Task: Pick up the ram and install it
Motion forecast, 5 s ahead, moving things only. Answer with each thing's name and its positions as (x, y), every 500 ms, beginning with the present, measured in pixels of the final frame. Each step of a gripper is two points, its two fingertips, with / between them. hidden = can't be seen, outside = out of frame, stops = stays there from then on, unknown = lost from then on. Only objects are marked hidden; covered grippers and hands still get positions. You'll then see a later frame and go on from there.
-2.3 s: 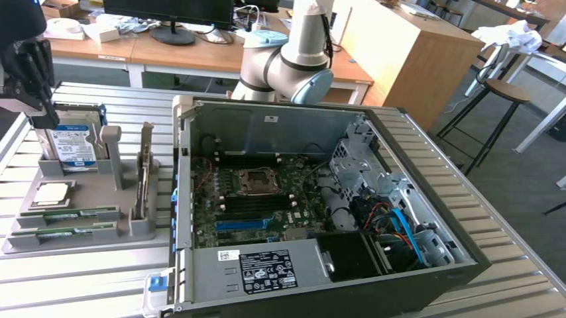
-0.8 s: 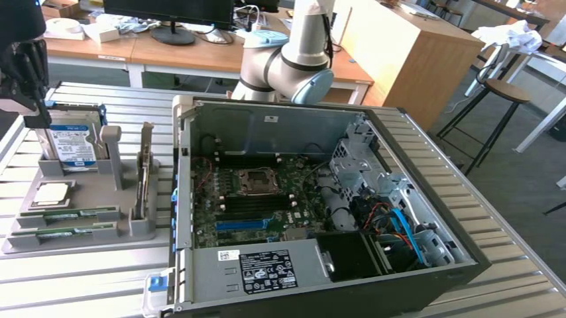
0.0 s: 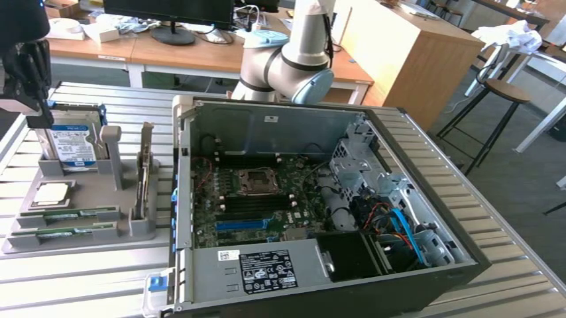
black robot gripper: (40, 127)/(44, 110) (42, 128)/(47, 111) (43, 128)/(48, 111) (44, 128)/(48, 112) (45, 129)/(49, 113) (46, 132)/(50, 115) (47, 136)/(51, 119) (48, 139)/(52, 123) (49, 143)/(53, 126) (48, 145)/(53, 129) (47, 147)/(53, 132)

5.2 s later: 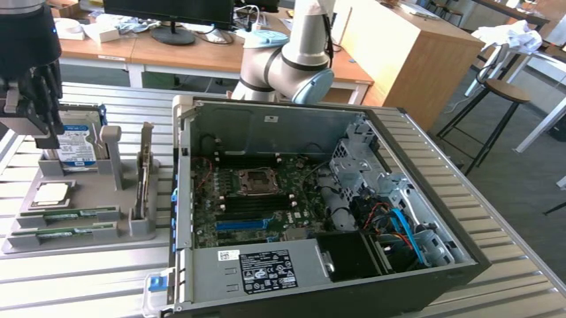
black robot gripper: (47, 148)/(53, 133) (48, 153)/(54, 138) (50, 157)/(56, 142) (52, 161)/(57, 146) (53, 165)/(58, 150) (55, 169)/(60, 155) (57, 173)/(62, 159) (59, 178)/(63, 163) (60, 182)/(65, 167) (62, 185)/(66, 171) (63, 189)/(67, 175)

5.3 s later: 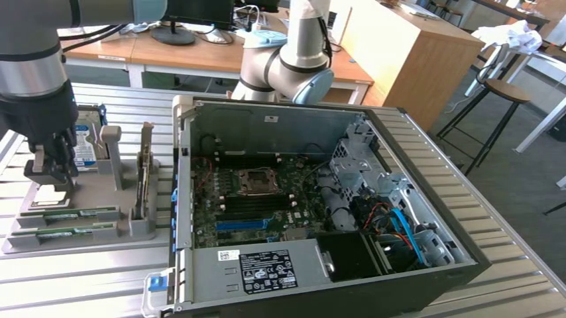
black robot gripper: (64, 192)/(68, 178) (63, 192)/(68, 178) (62, 195)/(67, 181) (60, 202)/(64, 187) (58, 207)/(62, 192) (57, 210)/(61, 195) (58, 212)/(62, 197) (59, 215)/(63, 200) (60, 219)/(64, 204) (61, 222)/(66, 207) (62, 225)/(67, 211)

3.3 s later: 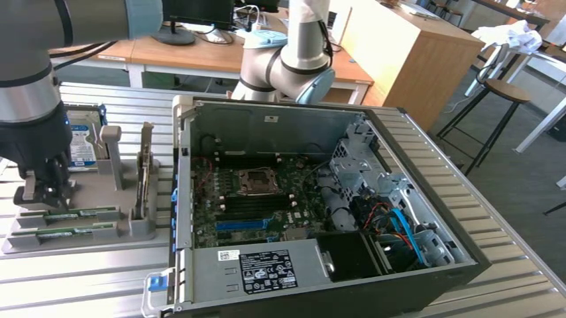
black robot gripper: (58, 214)/(63, 199) (60, 217)/(64, 202) (61, 221)/(65, 206) (62, 224)/(66, 210) (63, 227)/(68, 213) (64, 231)/(68, 216) (65, 232)/(68, 218) (65, 234)/(69, 220) (66, 235)/(70, 221) stops

